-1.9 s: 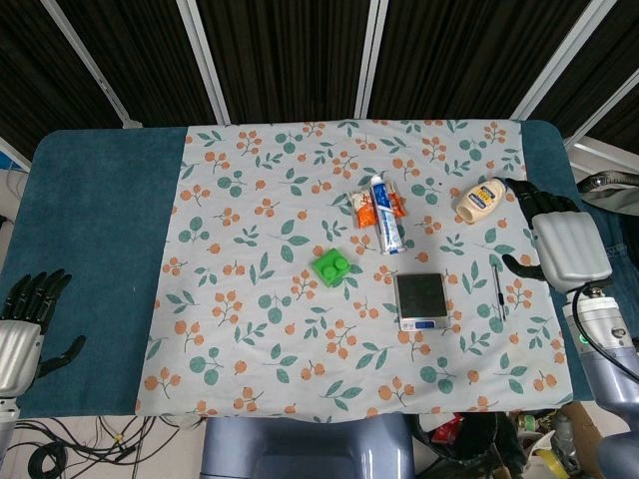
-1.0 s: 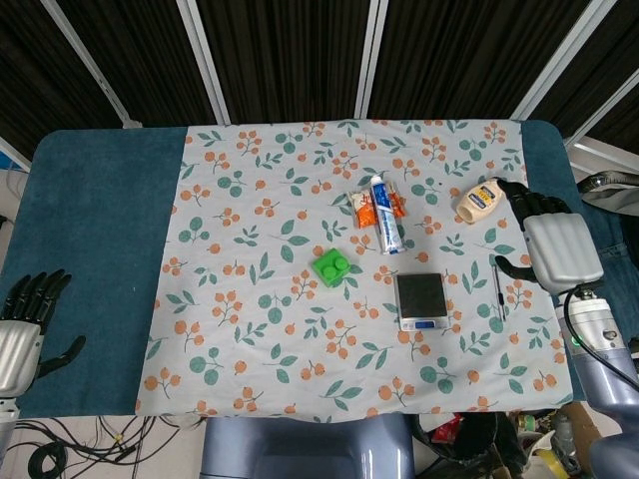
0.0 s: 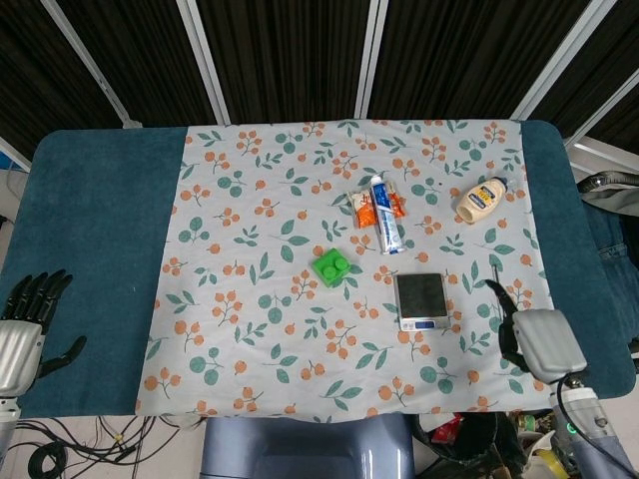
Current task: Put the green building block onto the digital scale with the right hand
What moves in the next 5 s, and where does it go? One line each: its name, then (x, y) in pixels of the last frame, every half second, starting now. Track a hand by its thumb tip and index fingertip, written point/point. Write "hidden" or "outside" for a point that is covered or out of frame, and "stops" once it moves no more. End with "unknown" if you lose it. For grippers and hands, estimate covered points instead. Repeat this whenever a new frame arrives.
right robot hand: (502, 325)/(486, 280) (441, 357)/(420, 322) (418, 351)/(398, 320) (419, 352)/(401, 323) (419, 353)/(401, 325) (422, 354)/(403, 325) (424, 353)/(405, 324) (423, 354)/(403, 325) (422, 354)/(403, 325) (422, 353)/(404, 323) (420, 350)/(409, 313)

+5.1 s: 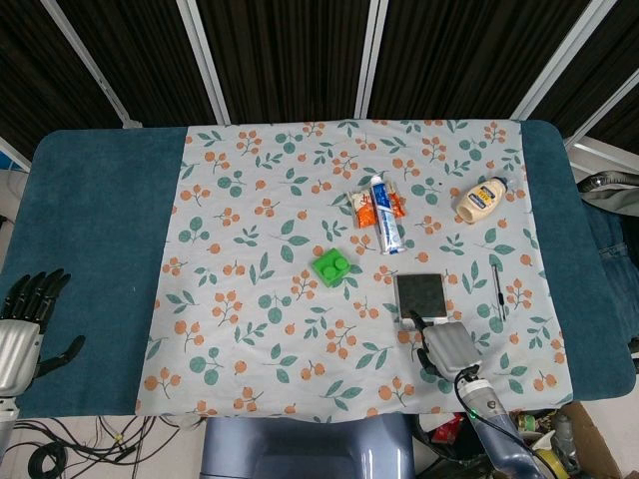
green building block: (330, 267) (330, 267) (330, 267) (330, 267) (330, 269) (332, 262) (372, 274) (409, 293) (417, 297) stops
right robot hand: (419, 349)/(410, 311) (405, 328)/(393, 266) (365, 288)/(343, 229) (339, 284)/(318, 234) (335, 287)/(318, 253) (334, 280)/(321, 247) (376, 294)/(361, 259) (412, 311)/(398, 275) (422, 314)/(408, 272) (422, 314)/(408, 254) (484, 326)/(474, 252)

